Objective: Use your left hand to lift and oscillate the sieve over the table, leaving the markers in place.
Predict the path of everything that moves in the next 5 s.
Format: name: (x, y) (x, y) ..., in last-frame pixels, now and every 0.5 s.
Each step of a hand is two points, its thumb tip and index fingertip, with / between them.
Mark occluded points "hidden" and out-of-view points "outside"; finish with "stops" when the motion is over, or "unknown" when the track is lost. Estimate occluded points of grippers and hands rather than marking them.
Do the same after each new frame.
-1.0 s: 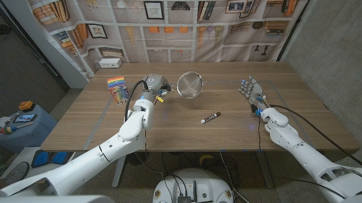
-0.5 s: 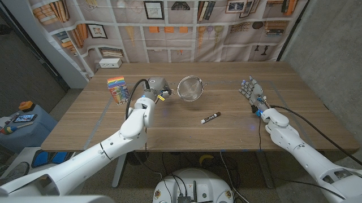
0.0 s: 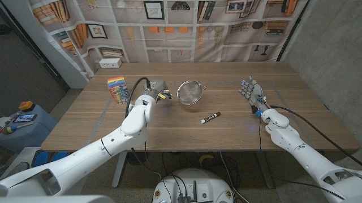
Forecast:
left robot hand: (171, 98)/(169, 92) (170, 100)/(168, 91) (171, 101)/(168, 91) (171, 102)/(168, 92) (171, 102)/(168, 93) (171, 103)/(168, 95) (171, 104)/(169, 96) (171, 105)/(168, 96) (170, 105)/(168, 95) (170, 104)/(167, 93) (170, 102)/(165, 91)

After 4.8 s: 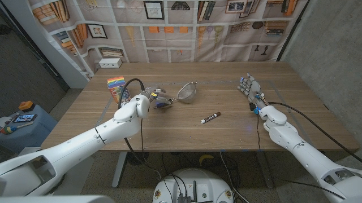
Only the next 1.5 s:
left robot hand: (170, 103)/(166, 92) (169, 100)/(164, 89) (168, 94)/(161, 86) (167, 91)/(159, 83)

